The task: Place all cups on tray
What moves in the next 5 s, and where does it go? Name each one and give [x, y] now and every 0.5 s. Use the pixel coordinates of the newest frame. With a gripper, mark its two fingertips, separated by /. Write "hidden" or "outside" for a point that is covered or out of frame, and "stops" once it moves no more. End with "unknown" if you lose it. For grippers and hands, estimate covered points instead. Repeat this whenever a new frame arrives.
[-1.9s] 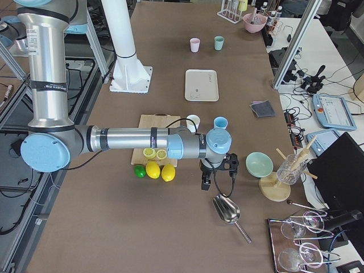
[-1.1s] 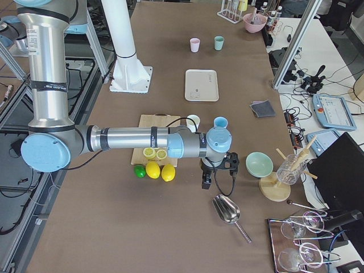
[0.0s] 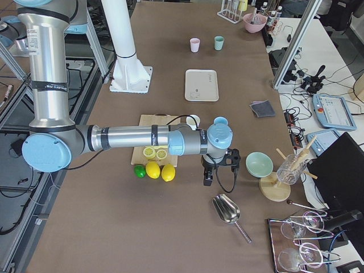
robot's left gripper: outside outside outside [214, 1]/[212, 5] [212, 12]/[210, 15] [207, 19]/[205, 23] [206, 19]/[205, 23] [206, 19]/[205, 22] [203, 23]/[202, 27] [198, 30]/[197, 34] [196, 33]/[195, 37]
robot's right gripper: [207, 163]/[206, 182] [211, 158]/[210, 176] [212, 151]/[212, 170] [210, 150]/[210, 169] [209, 147]/[210, 165] [206, 128]/[205, 144] [201, 119]/[201, 134] [196, 119]/[197, 133] [195, 120]/[196, 133] [194, 121]/[196, 134] [193, 123]/[194, 135]

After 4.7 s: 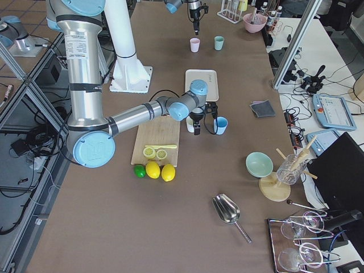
white cup: [193, 123] [193, 121] [193, 118] [199, 106] [204, 95] [202, 92] [200, 88] stops
pink cup: [195, 45] [195, 45] [195, 45] [195, 45] [196, 46] [199, 47] [203, 48] hidden hidden hidden hidden
robot's left gripper: [197, 32]/[196, 36] [196, 33]/[195, 37] [196, 35]/[195, 38] [196, 37]/[195, 40] [194, 42]/[193, 43] [197, 40]/[197, 40] [203, 44]/[203, 44] [200, 51]/[201, 51] [193, 59]/[193, 59] [189, 66]/[189, 66] [189, 67]/[189, 67]
robot's right gripper: [194, 121]/[196, 134] [192, 126]/[193, 133] [194, 122]/[194, 123] [199, 110]/[199, 111] [205, 97]/[205, 98] [205, 91]/[205, 92] [200, 89]/[200, 90] [200, 91]/[200, 93] [205, 81]/[204, 91] [215, 80]/[216, 92] [226, 91]/[227, 103]

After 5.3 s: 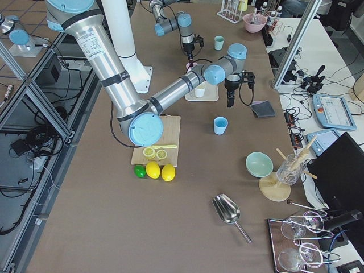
blue cup: [220, 126] [220, 126] [220, 126] [220, 124] [221, 121] [222, 116] [223, 101] [224, 87] [221, 82] [216, 84] [213, 86]
robot's left gripper: [192, 66]/[192, 66] [194, 66]/[194, 66] [195, 64]/[196, 67] [198, 60]/[199, 65] [204, 55]/[205, 59] [214, 43]/[214, 48] [219, 33]/[219, 38] [224, 31]/[222, 37] [222, 31]/[220, 36] [220, 32]/[218, 37] [218, 37]/[217, 41]
robot's right gripper: [228, 95]/[229, 107] [231, 102]/[232, 114] [230, 115]/[231, 127] [220, 123]/[221, 136] [217, 124]/[218, 133] [223, 119]/[223, 119] [226, 102]/[226, 103] [223, 87]/[223, 88] [220, 84]/[220, 84] [216, 85]/[216, 86] [212, 87]/[212, 87]

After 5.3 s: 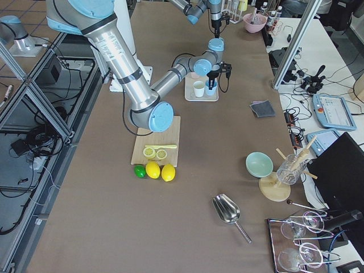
green cup: [219, 43] [222, 42] [224, 40] hidden hidden hidden hidden [211, 73] stops
robot's left gripper: [217, 39]/[217, 42] [221, 40]/[221, 40] [223, 38]/[223, 38] [216, 49]/[216, 49] [209, 61]/[209, 62] [211, 67]/[211, 67] [211, 65]/[211, 69] [216, 49]/[217, 55] [223, 25]/[223, 30] [223, 15]/[223, 21] [219, 3]/[218, 9]
robot's right gripper: [210, 88]/[210, 88] [211, 90]/[211, 90] [212, 88]/[212, 89] [217, 78]/[215, 88] [222, 78]/[219, 89] [222, 82]/[220, 94] [223, 89]/[221, 102] [218, 113]/[217, 128] [217, 134]/[216, 149] [214, 149]/[214, 166] [210, 162]/[206, 181]

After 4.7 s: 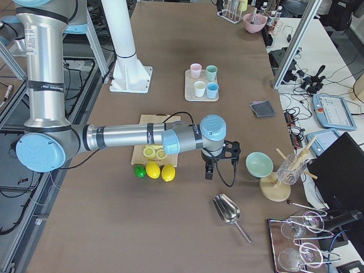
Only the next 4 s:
robot's left gripper: [222, 9]/[221, 15] [217, 2]/[216, 7] outside/[211, 2] outside outside stops
robot's right gripper: [211, 155]/[210, 173] [207, 165]/[201, 185] [199, 171]/[193, 191] stops

